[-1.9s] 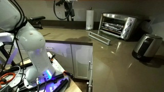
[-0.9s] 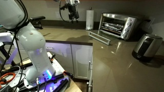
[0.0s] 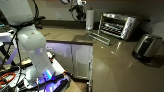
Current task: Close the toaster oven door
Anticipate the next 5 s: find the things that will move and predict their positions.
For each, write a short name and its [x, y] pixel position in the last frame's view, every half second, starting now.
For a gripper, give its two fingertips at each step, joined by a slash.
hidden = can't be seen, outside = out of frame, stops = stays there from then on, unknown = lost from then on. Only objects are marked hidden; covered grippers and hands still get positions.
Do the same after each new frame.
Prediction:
gripper: [85, 23]/[82, 24] [86, 23]/[83, 24] [86, 24]/[85, 24] [86, 25]/[86, 25] [88, 27]/[88, 27] [88, 28]/[88, 28] [88, 30]/[88, 30] [89, 31]/[89, 31] [90, 32]/[90, 32] [91, 32]/[91, 32] [91, 31]/[91, 31]

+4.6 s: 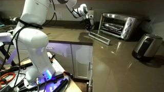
glass toaster oven door with metal handle: [104, 36] [104, 35] [104, 34] [104, 34] [105, 33] [105, 32] [106, 30] [107, 29] [108, 27] [109, 27] [109, 26]
gripper: [91, 32]/[91, 32] [91, 31]/[91, 31] [91, 30]/[91, 30] [91, 30]/[91, 30] [92, 28]/[92, 28] [93, 27]/[93, 27] [94, 25]/[94, 25] [95, 23]/[95, 23] [96, 21]/[96, 21] [97, 20]/[97, 20] [98, 19]/[98, 19]

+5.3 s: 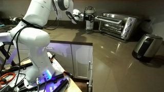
gripper: [98, 19]/[98, 19] [99, 18]/[99, 19] [99, 18]/[99, 18] [99, 18]/[99, 18] [97, 15]/[97, 15] [95, 17]/[95, 17] [97, 18]/[97, 18] [97, 20]/[97, 20] [95, 22]/[95, 22] [92, 23]/[92, 23] [88, 24]/[88, 24]

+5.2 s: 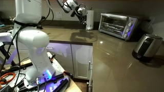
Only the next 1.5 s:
gripper: [86, 25]/[86, 25] [84, 26]/[84, 26] [81, 26]/[81, 26] [78, 22]/[78, 22]

